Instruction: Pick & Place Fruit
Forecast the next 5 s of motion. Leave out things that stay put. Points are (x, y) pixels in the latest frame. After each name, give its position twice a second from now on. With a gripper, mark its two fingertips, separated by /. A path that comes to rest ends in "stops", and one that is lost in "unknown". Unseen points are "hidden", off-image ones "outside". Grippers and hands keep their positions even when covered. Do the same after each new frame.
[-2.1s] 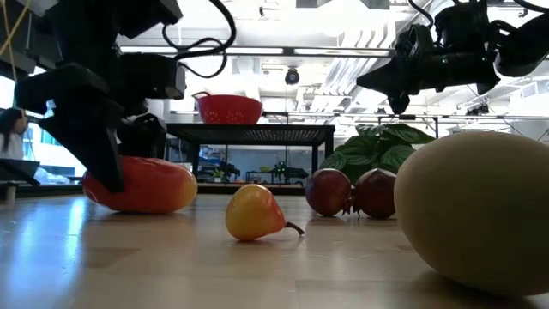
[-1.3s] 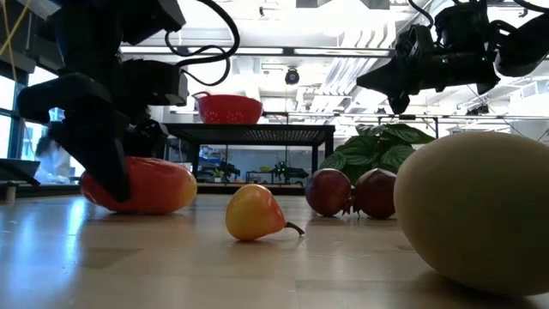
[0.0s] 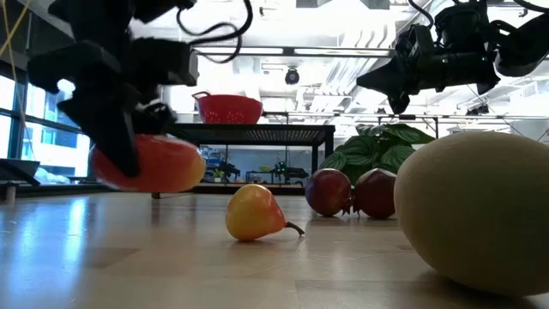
red-orange mango: (148, 164) (210, 97) (262, 30) (256, 27) (249, 64) (237, 84) (228, 91) (228, 96) (229, 100) hidden hidden
robot's left gripper: (159, 176)/(132, 174) (208, 122)/(198, 111) (262, 48)/(270, 30) (253, 40)/(265, 31) (245, 72)/(261, 67) (227, 92)/(242, 93) (220, 95)/(236, 96) (221, 105)/(236, 107) (222, 106)/(238, 107) (222, 106)/(240, 106) (229, 96)/(246, 96)

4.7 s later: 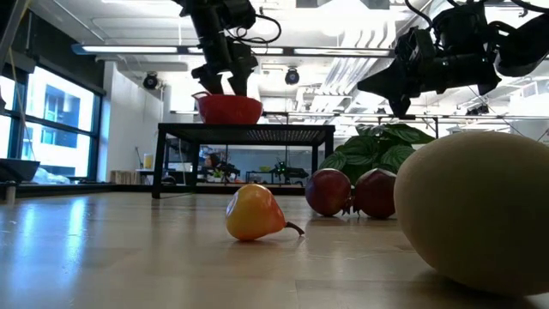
robot's left gripper: (224, 105)/(243, 105) (234, 82)/(250, 80) (250, 76)/(259, 72) (256, 73)/(264, 67) (257, 73)/(266, 67) (263, 68)/(272, 62) (250, 75)/(258, 71) (209, 65)/(211, 56) (191, 18)/(183, 3) outside outside

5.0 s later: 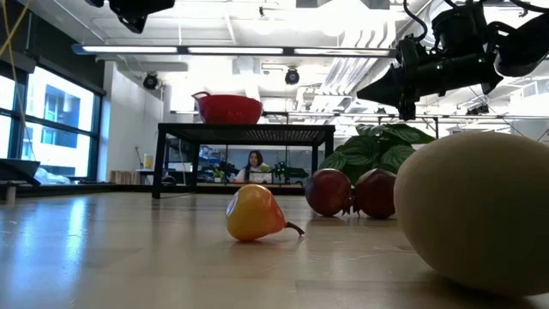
robot's left gripper: outside outside (171, 7)/outside (171, 6)/outside outside (172, 2)/outside (172, 8)/outside (177, 18)/(173, 5) (189, 35)/(190, 27) (154, 36)/(155, 28) (153, 57)/(155, 49)
robot's right gripper: (355, 95)/(355, 95) (355, 94)/(355, 94) (355, 94)/(355, 94) (354, 85)/(354, 85) (350, 79)/(350, 79) (349, 59)/(349, 59) (349, 50)/(349, 50) (351, 44)/(351, 44) (358, 62)/(358, 62) (354, 45)/(354, 45) (327, 56)/(327, 56)

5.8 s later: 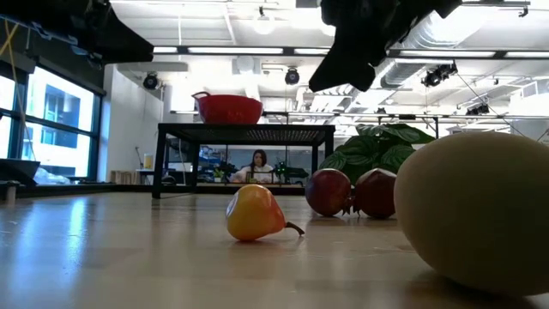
dark red pomegranate: (329, 192) (329, 192) (329, 192) (329, 192) (329, 192) (330, 192) (326, 174) (306, 115) (277, 47) (259, 30) (247, 64)
robot's right gripper: (309, 86)/(309, 89) (308, 98)/(308, 120) (318, 169)/(317, 179) (320, 184)/(317, 190) (321, 197)/(317, 202) (321, 199)/(319, 202) (321, 196)/(319, 200) (291, 110)/(292, 125) (261, 30)/(268, 46) (252, 16)/(261, 28) (229, 59)/(240, 66)

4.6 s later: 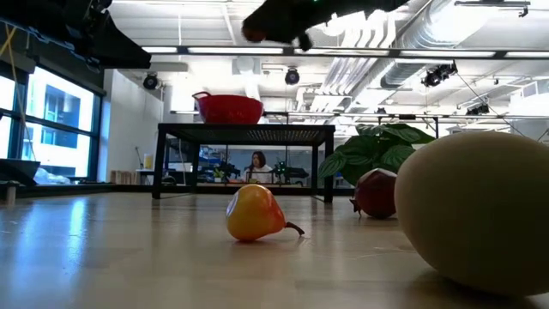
dark red pomegranate: (256, 29) (245, 73) (241, 95) (241, 102) hidden hidden hidden hidden hidden hidden hidden
robot's right gripper: (242, 24)/(252, 36) (228, 70)/(239, 77) (235, 93)/(246, 99) (236, 98)/(247, 103) (232, 87)/(245, 93) (241, 29)/(252, 38) (275, 16)/(280, 27) (316, 40)/(317, 54) (344, 81)/(344, 94) (369, 120)/(367, 130) (328, 106)/(331, 116)

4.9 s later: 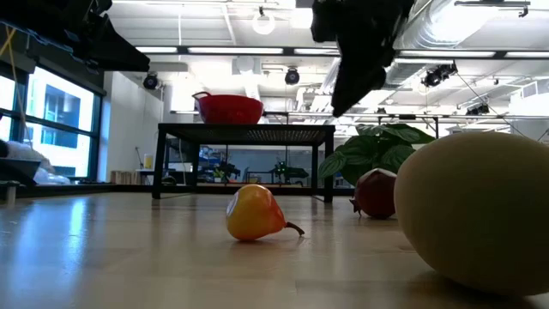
dark red pomegranate: (377, 193) (377, 193) (377, 193) (377, 193) (377, 193) (378, 193) (378, 194) (378, 194) (332, 175) (274, 91) (270, 65)
robot's right gripper: (331, 108)/(334, 118) (327, 109)/(329, 117) (338, 117)/(336, 127) (370, 144)/(361, 154) (364, 135)/(354, 149) (371, 185)/(361, 188) (378, 206)/(366, 206) (376, 206)/(366, 206) (330, 190)/(330, 192) (256, 87)/(267, 97) (259, 59)/(269, 70)

